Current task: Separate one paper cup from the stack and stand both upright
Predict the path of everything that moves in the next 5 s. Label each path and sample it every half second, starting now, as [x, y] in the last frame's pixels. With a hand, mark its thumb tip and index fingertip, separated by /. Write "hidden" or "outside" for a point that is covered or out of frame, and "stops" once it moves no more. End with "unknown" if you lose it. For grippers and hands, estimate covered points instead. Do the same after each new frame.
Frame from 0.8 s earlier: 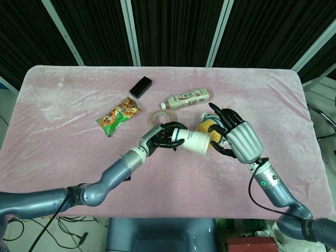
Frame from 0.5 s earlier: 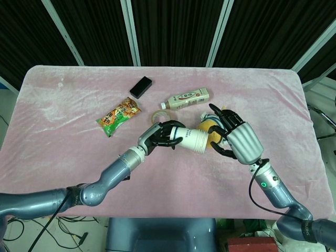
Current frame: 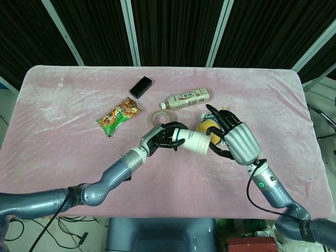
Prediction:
single white paper cup: [187, 140] [188, 141] [190, 142] [182, 135] [161, 133] [142, 140] [135, 148] [136, 154] [137, 156] stops
stack of white paper cups: [193, 142] [195, 143] [197, 145] [201, 143] [214, 140] [219, 164] [228, 169] [226, 173] [224, 173] [223, 168] [222, 164]
left robot hand: [184, 141]/[187, 129] [186, 141]/[190, 130] [188, 143]/[192, 131] [180, 135]/[183, 124] [158, 134]/[161, 122] [141, 146]/[145, 131] [134, 153]/[141, 140] [132, 159]/[141, 142] [131, 159]/[140, 140] [129, 157]/[137, 138] [127, 154]/[136, 133]
right robot hand: [209, 143]/[207, 134] [210, 145]/[208, 138] [211, 149]/[209, 143] [215, 149]/[213, 143] [230, 145]/[229, 139] [229, 163]/[227, 158] [234, 167]/[232, 162] [230, 170]/[226, 165] [226, 171]/[222, 165] [225, 169]/[219, 159] [230, 161]/[222, 139]

